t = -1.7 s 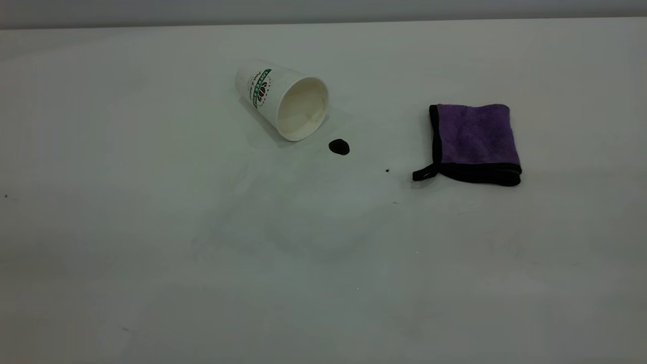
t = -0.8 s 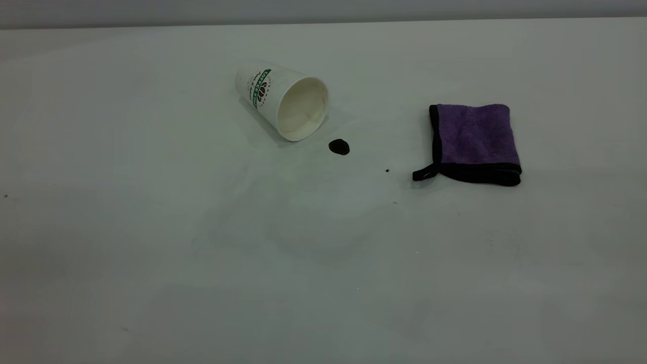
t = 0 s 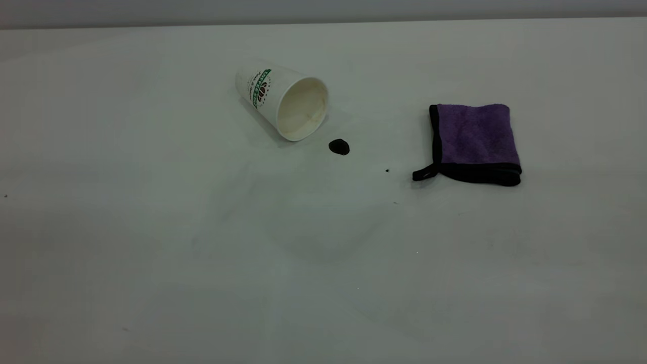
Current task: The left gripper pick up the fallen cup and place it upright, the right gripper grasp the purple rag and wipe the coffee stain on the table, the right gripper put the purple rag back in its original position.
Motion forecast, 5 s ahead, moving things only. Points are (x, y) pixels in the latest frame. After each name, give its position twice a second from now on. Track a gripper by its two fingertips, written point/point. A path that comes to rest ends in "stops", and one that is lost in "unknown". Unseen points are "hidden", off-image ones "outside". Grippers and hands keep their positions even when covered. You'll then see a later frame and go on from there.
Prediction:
white paper cup: (282, 99) (282, 99) (282, 99) (282, 99) (282, 99) (274, 90) (264, 78) (255, 71) (246, 92) (243, 99) (244, 100)
robot's left gripper: outside outside (28, 46)/(79, 66) (221, 61)/(260, 83) (262, 71)/(295, 97) (253, 70)/(282, 96) (239, 58)/(239, 58) (214, 51)/(214, 51) (211, 75)/(211, 75) (217, 87)/(219, 87) (223, 53)/(243, 56)

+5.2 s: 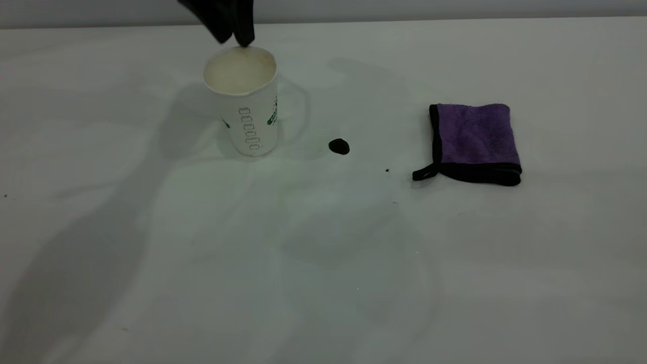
robot's left gripper: (227, 38)/(248, 41) outside outside outside outside outside outside outside stops
robot's right gripper: outside outside outside outside outside outside outside outside (585, 55)/(631, 55) (471, 116)/(508, 112) (465, 130)/(500, 124)

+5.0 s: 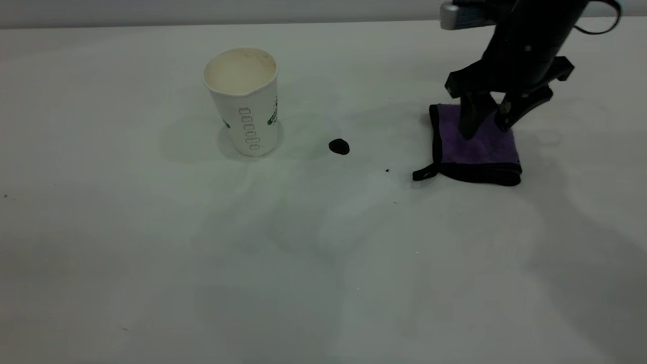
purple rag with black trim: (474, 145) (471, 146) (403, 144) (346, 150) (344, 202) (429, 165) (502, 151) (513, 152) stops
robot's right gripper: (465, 130)/(500, 124) (466, 143)/(489, 136) (402, 140)/(405, 139) (347, 144)/(350, 143) (340, 204)/(343, 202) (420, 160)/(424, 158) (512, 148)/(519, 146) (502, 130)/(534, 124) (485, 5)/(517, 6) outside outside

